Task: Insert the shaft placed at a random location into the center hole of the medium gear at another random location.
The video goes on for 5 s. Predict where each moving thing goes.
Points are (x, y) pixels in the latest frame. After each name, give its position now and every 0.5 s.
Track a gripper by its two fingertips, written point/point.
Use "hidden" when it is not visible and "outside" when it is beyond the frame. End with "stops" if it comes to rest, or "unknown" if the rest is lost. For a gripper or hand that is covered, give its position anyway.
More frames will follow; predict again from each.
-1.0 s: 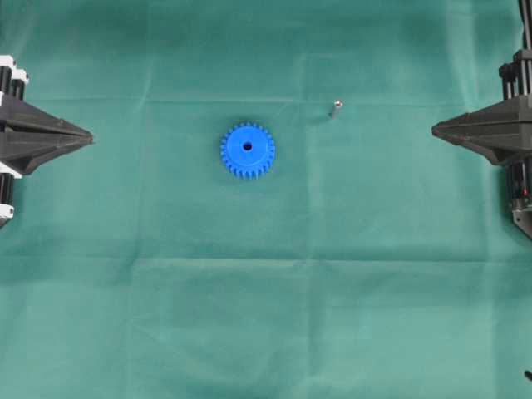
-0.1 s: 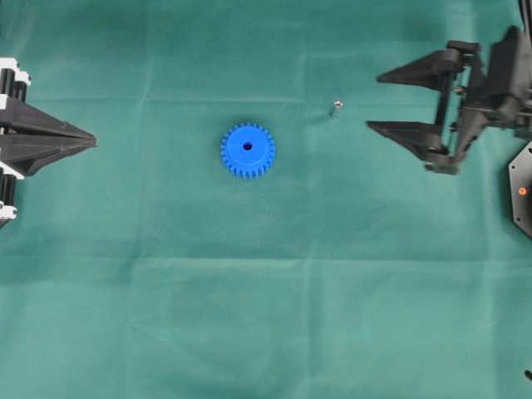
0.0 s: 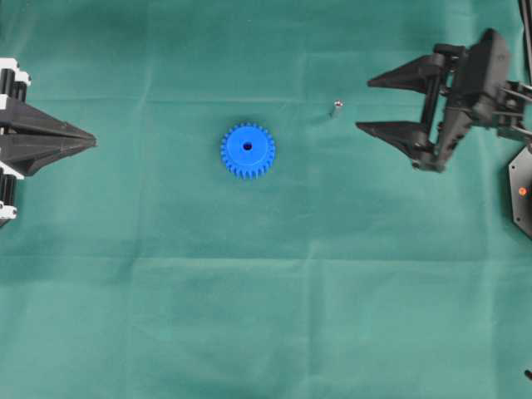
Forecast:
small metal shaft: (337, 109) (337, 109) (337, 109) (335, 109) (337, 102) (342, 91) (321, 98) (293, 110) (268, 122) (245, 132) (244, 135)
robot's right gripper: (355, 125)/(366, 78) (333, 117)/(346, 75) (322, 121)/(336, 82) (328, 103)/(329, 97) (328, 103)/(330, 97) (333, 82)/(336, 76) (336, 81)/(338, 75) (305, 100)/(306, 94) (249, 119)/(251, 113) (234, 126)/(235, 120) (232, 129)/(234, 123)

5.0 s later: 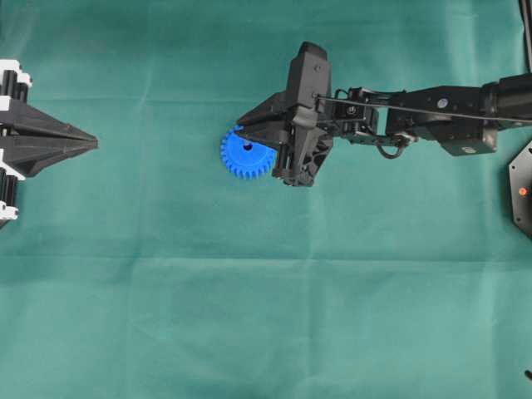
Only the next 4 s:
small metal shaft: (244, 136) (246, 143) stops
robot's right gripper: (232, 129)/(233, 123) (235, 137)/(236, 131) (235, 142)/(236, 136) (235, 144)/(236, 138) (235, 144)/(236, 138) (229, 162)/(237, 120) (226, 160)/(234, 117) (233, 147)/(241, 100) (263, 149)/(270, 103)

